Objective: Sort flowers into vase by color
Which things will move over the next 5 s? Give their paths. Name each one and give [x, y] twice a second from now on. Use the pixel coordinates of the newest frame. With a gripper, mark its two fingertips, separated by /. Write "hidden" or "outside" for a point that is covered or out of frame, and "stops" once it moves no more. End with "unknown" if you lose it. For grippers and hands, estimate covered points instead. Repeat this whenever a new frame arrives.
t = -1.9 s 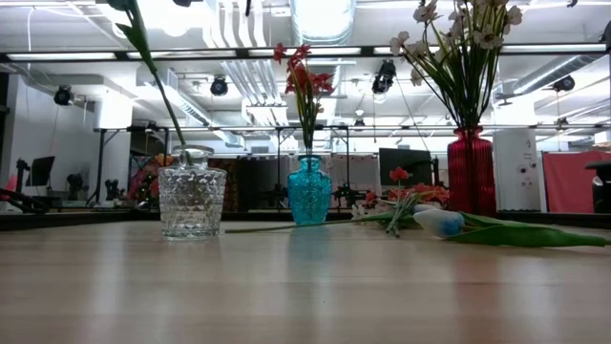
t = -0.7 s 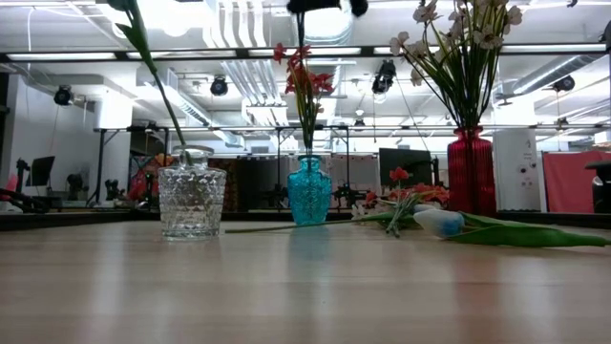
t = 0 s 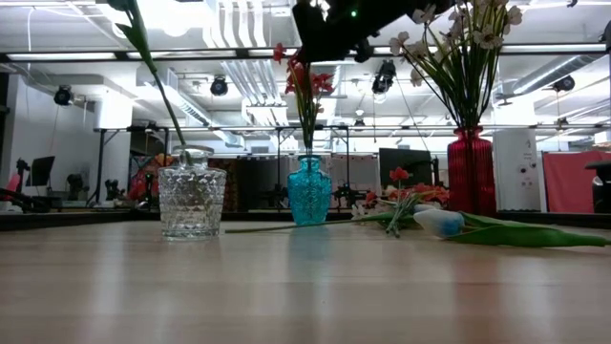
red flower bunch: [305, 44] [307, 56] [307, 61] [305, 64] [305, 71] [305, 83] [305, 113] [305, 115] [303, 112] stops
robot's right gripper: [302, 61]/[303, 61] [304, 67]/[305, 68] [306, 70]/[307, 71] [300, 85]/[301, 85] [300, 89]/[303, 89] [300, 89]/[308, 90] [304, 85]/[319, 88] [301, 60]/[321, 66] [309, 29]/[327, 37] outside outside

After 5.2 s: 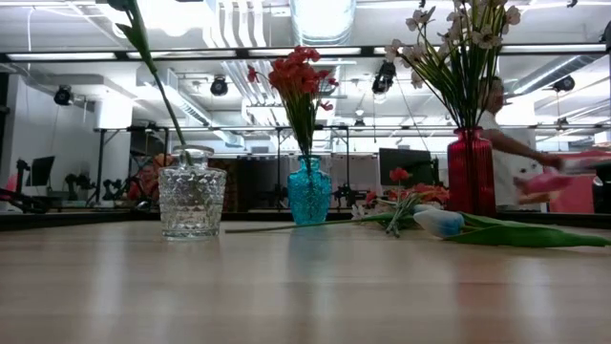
robot's left gripper: outside [328, 91]/[334, 91] [334, 176]/[340, 184] [341, 199]/[345, 207] [335, 214]/[338, 220] [330, 220]/[334, 225] [331, 221]/[332, 223] [335, 218]/[335, 218] [339, 201]/[340, 201] [332, 205]/[336, 207] [333, 214]/[338, 217]

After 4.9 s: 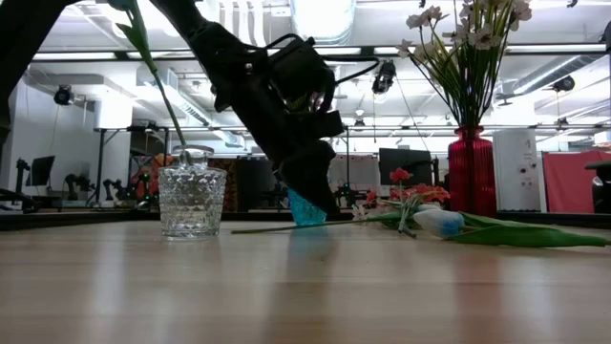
blue and white tulip: [355, 221] [355, 221] [355, 221] [355, 221] [355, 221] [355, 221] [356, 221] [356, 212] [355, 197] [344, 188] [337, 168]
red flower bunch: [408, 203] [408, 203] [408, 203] [408, 203] [408, 203] [408, 203] [409, 202] [409, 200] [406, 198] [400, 196] [393, 190]
robot's left gripper: [331, 212]/[336, 216] [333, 216]/[337, 221] [339, 213]/[342, 216] [337, 214]/[340, 217] [330, 221]/[334, 224] [324, 227]/[326, 230] [324, 229]/[324, 229] [329, 217]/[329, 217] [319, 193]/[319, 193] [304, 180]/[304, 180] [299, 155]/[299, 155]

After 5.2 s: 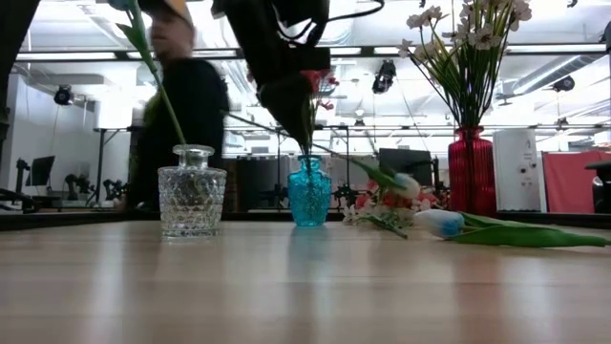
blue and white tulip: [336, 156] [329, 139] [321, 119] [309, 87] [303, 56] hidden hidden hidden hidden hidden hidden
red flower bunch: [390, 186] [389, 177] [391, 175] [394, 187] [397, 203] stops
robot's left gripper: [302, 142]/[302, 142] [293, 124]/[293, 124] [283, 99]/[283, 99] [266, 66]/[266, 66] [255, 13]/[255, 13] outside outside outside outside outside outside

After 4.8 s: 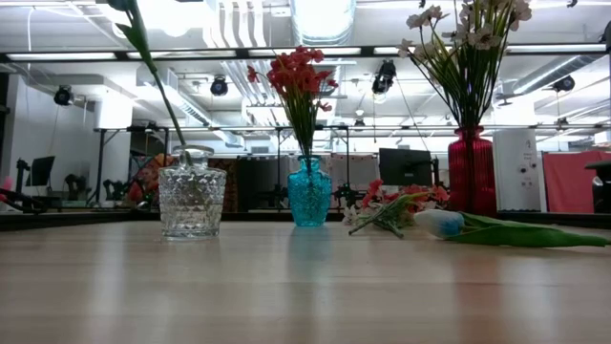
blue and white tulip: hidden hidden hidden hidden hidden [238, 0] [226, 0] [217, 1] [212, 4] [203, 20] [198, 33]
robot's right gripper: outside outside outside outside outside outside outside outside outside [199, 9]/[199, 10] [191, 22]/[194, 25]

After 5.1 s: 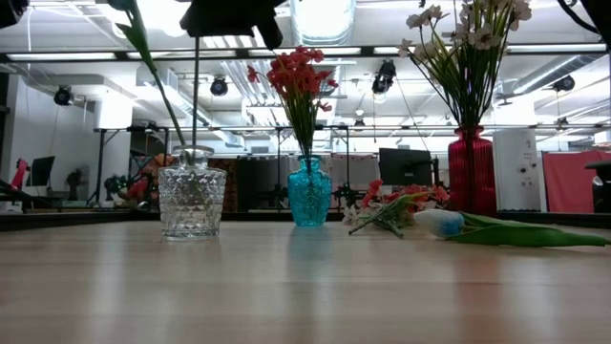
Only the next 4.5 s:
blue and white tulip: [198, 35] [194, 59] [194, 62] [194, 64] stops
robot's left gripper: outside outside outside outside outside outside outside outside outside [379, 45]/[397, 38]
robot's right gripper: [190, 21]/[196, 26] [190, 22]/[205, 35] outside/[212, 19] outside/[245, 11] outside outside outside outside outside outside

